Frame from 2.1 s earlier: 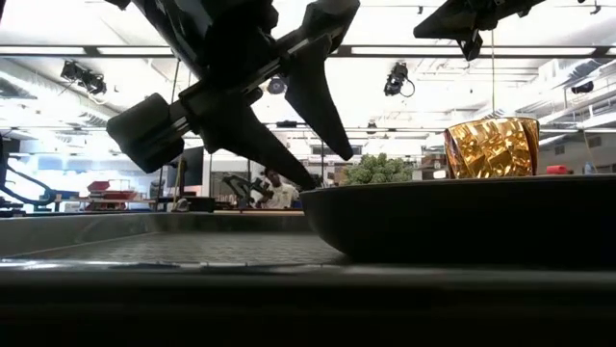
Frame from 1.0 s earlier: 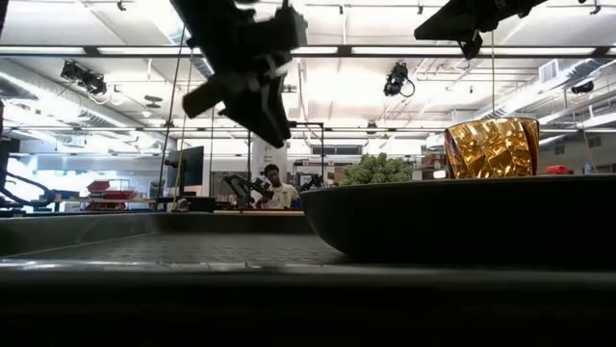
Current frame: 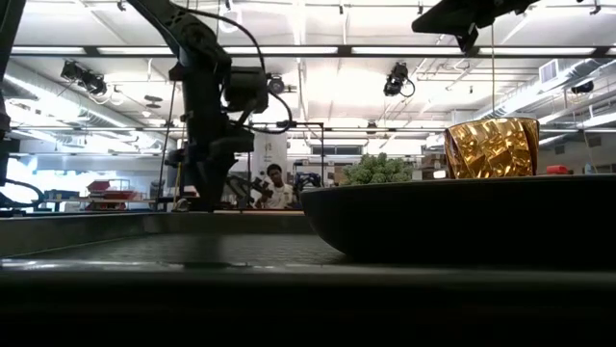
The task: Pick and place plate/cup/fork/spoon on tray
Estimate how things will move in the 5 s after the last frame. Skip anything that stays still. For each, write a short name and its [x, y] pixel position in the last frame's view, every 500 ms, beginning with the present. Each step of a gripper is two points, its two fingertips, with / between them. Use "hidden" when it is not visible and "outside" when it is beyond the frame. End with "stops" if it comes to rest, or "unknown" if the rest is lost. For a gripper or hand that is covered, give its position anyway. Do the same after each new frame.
metal fork with reddish handle: hidden hidden hidden hidden hidden hidden hidden hidden [331, 130] [312, 113] [288, 123]
robot's left gripper: [210, 205]/[217, 206] [206, 207]/[214, 207] [205, 219]/[212, 220] [195, 231]/[202, 234] [203, 234]/[203, 234] [249, 225]/[250, 225] [296, 206]/[297, 206] [326, 180]/[326, 180] [343, 125]/[343, 124] [330, 99]/[330, 99] [307, 105]/[308, 104]
robot's right gripper: [415, 28]/[415, 29] [415, 25]/[415, 26] [416, 23]/[415, 24] [415, 22]/[415, 23] [415, 21]/[415, 22] [414, 15]/[414, 16] [414, 13]/[414, 14] [414, 13]/[413, 14] [414, 12]/[414, 13] [423, 0]/[422, 1] outside

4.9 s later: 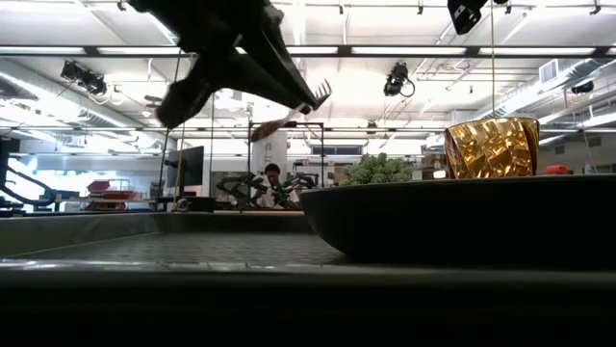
metal fork with reddish handle: [291, 116] [279, 153] [268, 190] [256, 227] [267, 233] [277, 239] [286, 244] stops
robot's left gripper: [313, 107]/[313, 106] [311, 57]/[312, 56] [265, 135]/[266, 134] [284, 207]/[287, 206] [289, 209]/[292, 207] [281, 222]/[292, 216] [247, 219]/[278, 206] [217, 171]/[239, 167] [211, 188]/[222, 189] [207, 202]/[223, 204] [205, 201]/[226, 201]
robot's right gripper: outside outside outside outside outside outside outside outside outside outside [434, 18]/[434, 19]

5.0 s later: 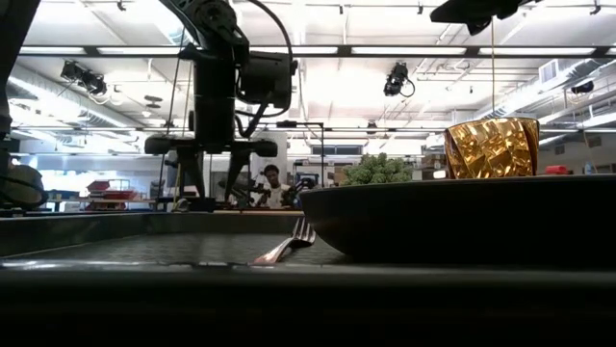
spoon with wooden handle: hidden hidden hidden hidden hidden [222, 204] [228, 194] [227, 186] [212, 185] [194, 222] [175, 241]
robot's left gripper: [205, 202]/[226, 201] [200, 222]/[220, 220] [200, 229]/[214, 229] [203, 229]/[211, 230] [208, 226]/[215, 227] [214, 207]/[221, 207] [224, 197]/[232, 196] [218, 196]/[229, 194] [215, 185]/[229, 179] [203, 238]/[220, 230] [168, 255]/[194, 245]
robot's right gripper: [434, 17]/[433, 18] outside outside outside outside outside stops

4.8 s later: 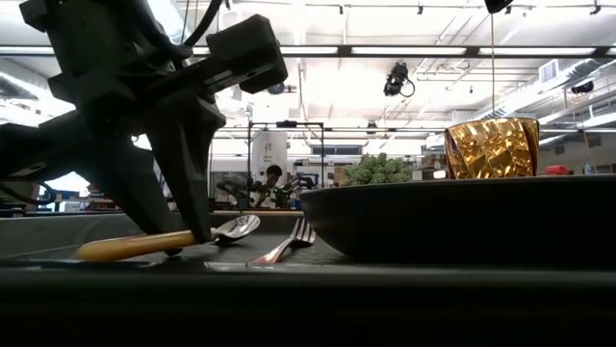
robot's left gripper: [177, 251]/[196, 243] [156, 253]/[204, 235] [226, 165]/[247, 155] [294, 116]/[303, 122] [301, 53]/[305, 55] [258, 66]/[261, 64] [221, 60]/[222, 57] [176, 51]/[176, 43] [159, 51]/[153, 37] [154, 63]/[145, 50] [154, 68]/[145, 56]
robot's right gripper: outside outside outside outside outside outside [454, 32]/[454, 32] [462, 61]/[462, 61] [467, 87]/[467, 87] stops

